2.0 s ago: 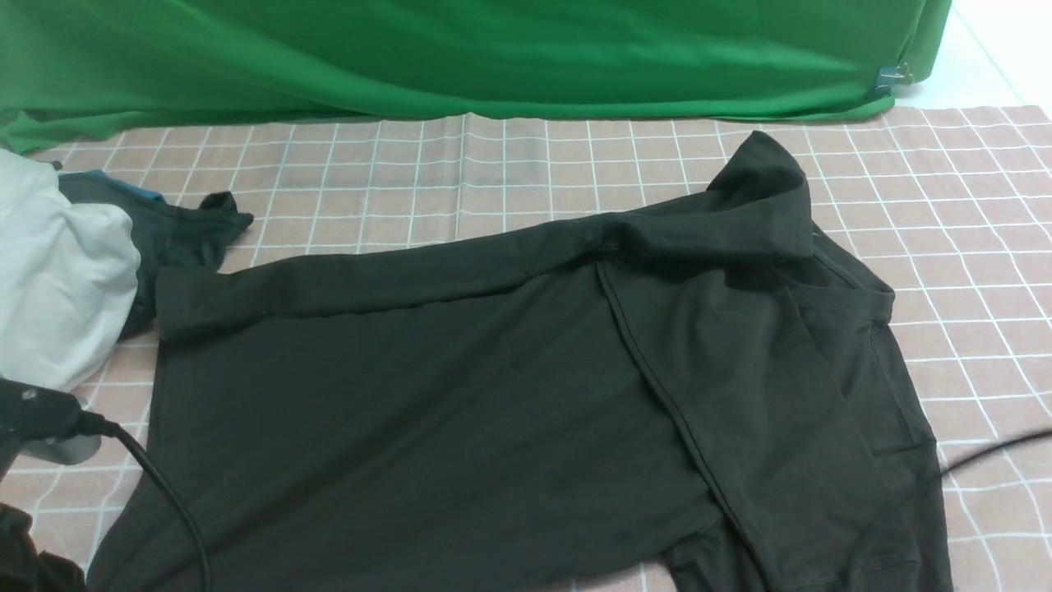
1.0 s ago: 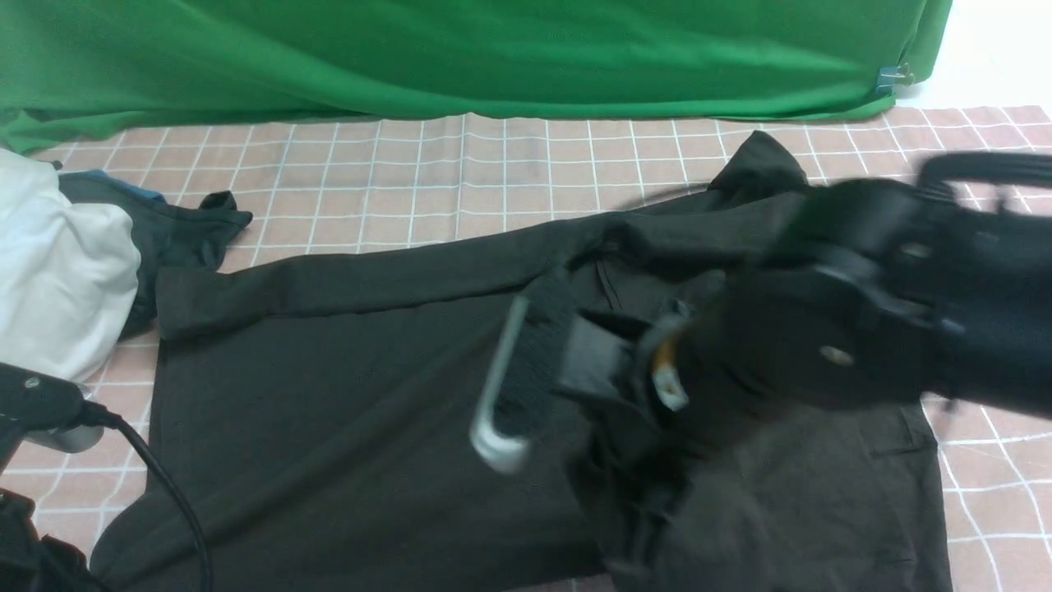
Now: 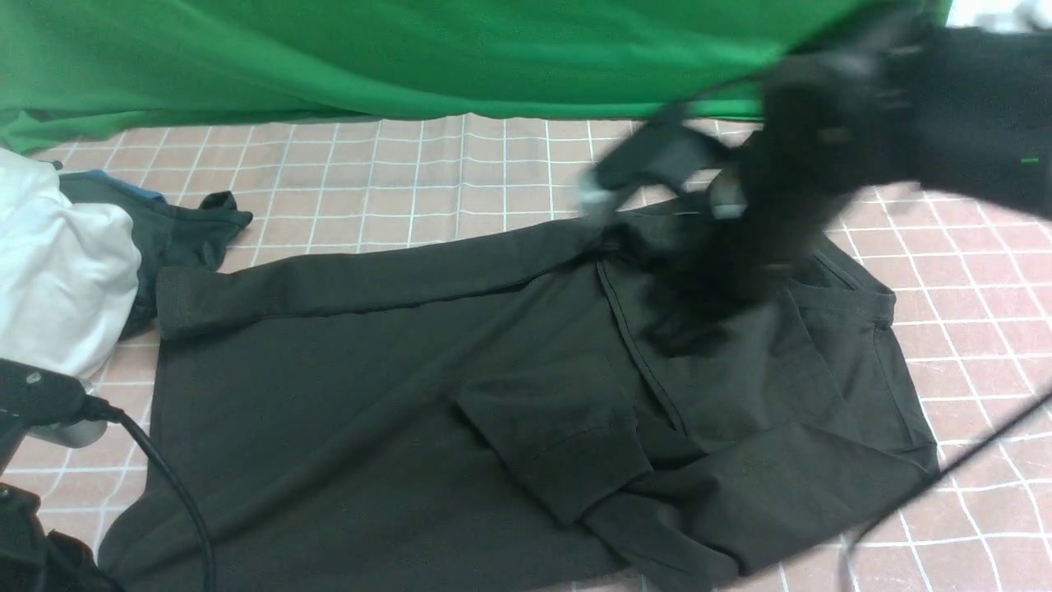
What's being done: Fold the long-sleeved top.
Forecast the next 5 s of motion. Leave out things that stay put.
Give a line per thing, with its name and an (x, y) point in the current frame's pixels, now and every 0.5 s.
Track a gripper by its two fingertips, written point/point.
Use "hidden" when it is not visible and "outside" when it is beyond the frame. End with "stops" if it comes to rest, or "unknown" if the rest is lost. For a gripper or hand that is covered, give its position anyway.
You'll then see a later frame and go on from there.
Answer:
black long-sleeved top: (537, 396) (537, 396) (537, 396) (536, 394) (537, 389) (539, 376) (540, 370) (537, 382) (535, 394) stops
robot's right gripper: (729, 393)/(781, 354) (841, 470)/(909, 482) (797, 495)/(848, 498) (815, 439)/(820, 439) (800, 214)/(805, 214) (749, 129)/(753, 131) (602, 93)/(611, 103) (784, 292)/(854, 289) (926, 528)/(1003, 508) (881, 545)/(927, 499) (912, 579)/(917, 574)

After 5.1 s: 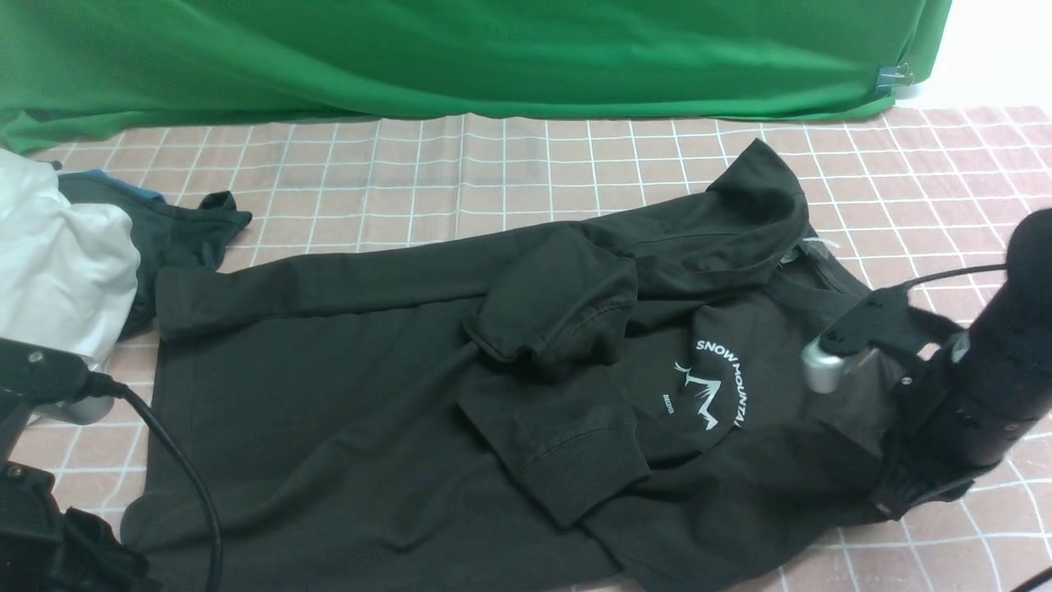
black long-sleeved top: (534, 398) (567, 447) (574, 456) (579, 460) (579, 460) (579, 460) (577, 457) (575, 452) stops
robot's right gripper: (932, 588)/(935, 585) outside outside (809, 343)/(834, 334) (488, 386)/(508, 340) (471, 407)/(487, 357) (503, 339)/(509, 324) (555, 272)/(582, 248) (535, 361)/(537, 358) (597, 334)/(600, 332) (624, 206)/(629, 203)

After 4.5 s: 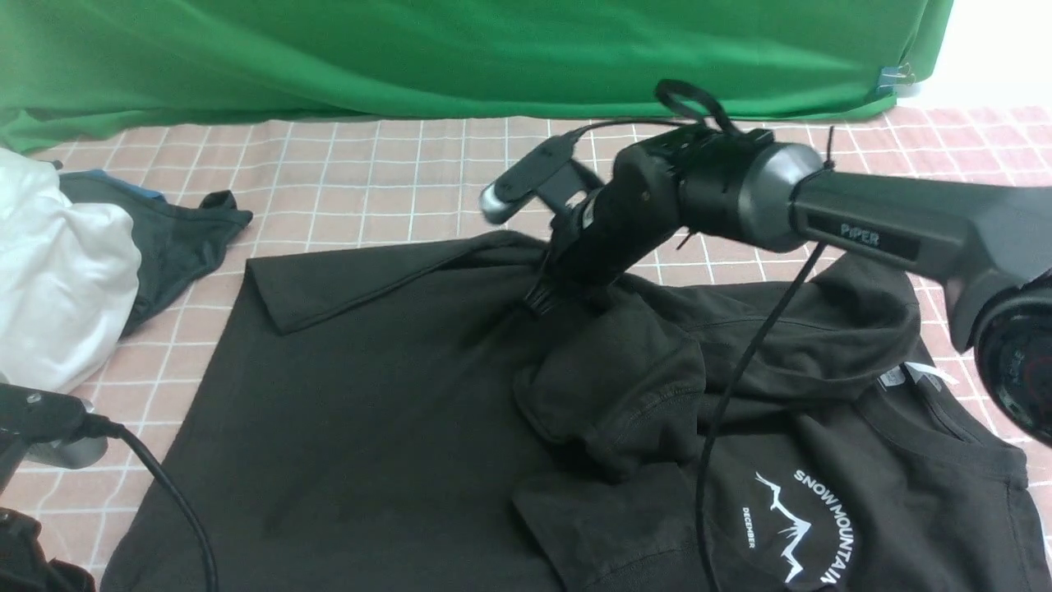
black long-sleeved top: (575, 447) (576, 445) (577, 444) (577, 444) (577, 444) (577, 444) (577, 444) (577, 444) (577, 444) (584, 424) (594, 399)
robot's right gripper: (597, 334)/(600, 332) (624, 206)/(629, 203) (399, 328)/(404, 324) (386, 374)/(391, 371) (377, 345)/(382, 342) (391, 198)/(403, 195) (482, 238)/(493, 233) (661, 449)/(697, 425) (633, 414)/(702, 395) (637, 380)/(644, 378) (741, 49)/(748, 49)

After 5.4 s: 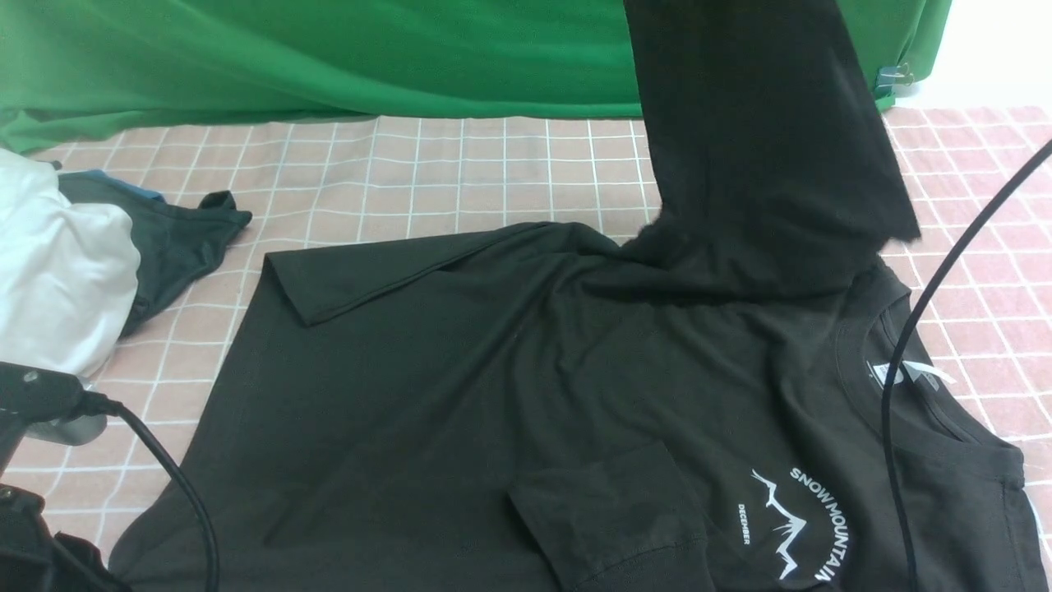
black long-sleeved top: (598, 385) (592, 395) (588, 408) (585, 419) stops
robot's right gripper: outside (698, 85)/(706, 85) (695, 278)/(733, 270) (664, 517)/(683, 458) outside outside (693, 587)/(692, 552) (675, 567)/(675, 539) (565, 432)/(566, 423) (542, 359)/(544, 349) (521, 308)/(561, 255)

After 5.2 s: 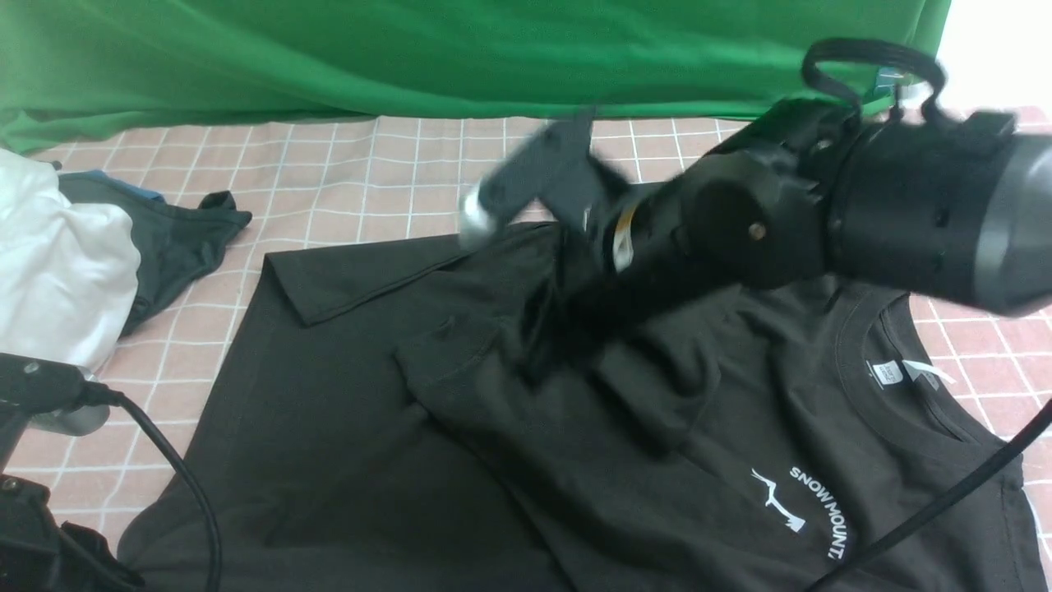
black long-sleeved top: (585, 419) (585, 419) (585, 419) (585, 419) (585, 419) (585, 419) (585, 419) (585, 419) (587, 423) (598, 441) (598, 441)
robot's right gripper: (568, 391)/(603, 360) (516, 575)/(555, 533) (547, 560)/(580, 527) (549, 547)/(553, 543) (518, 586)/(523, 581) outside/(616, 545) outside outside outside outside outside/(837, 572)

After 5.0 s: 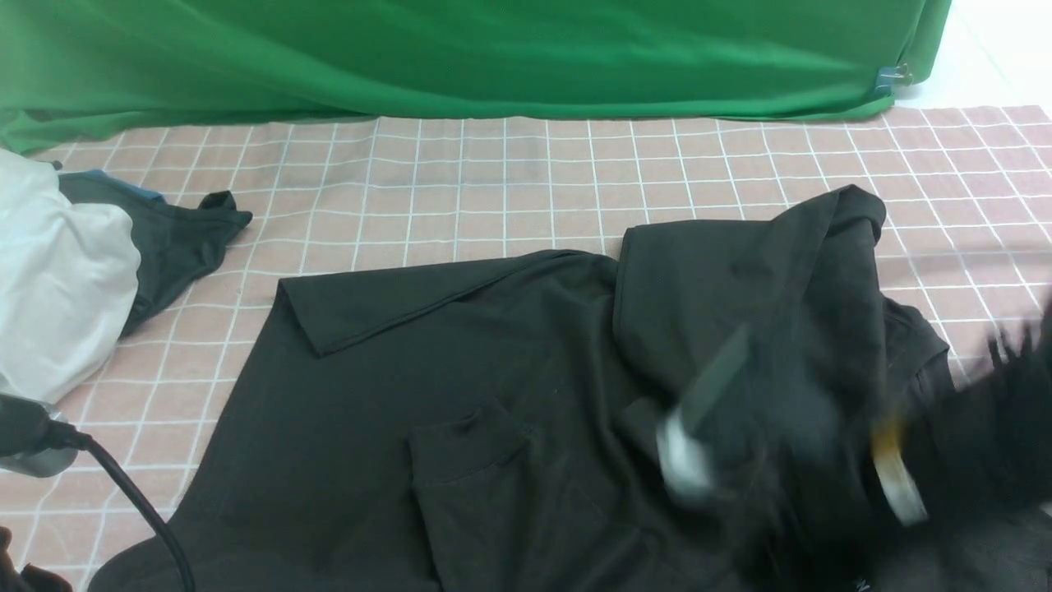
robot's right gripper: outside/(837, 572) (670, 540)/(731, 499) (706, 488)/(712, 482) (592, 405)/(598, 401) (616, 393)/(634, 384) (685, 349)/(740, 322) (637, 467)/(644, 401) (658, 433)/(659, 419) (634, 360)/(639, 351) (633, 413)/(645, 395) (629, 396)/(634, 389)

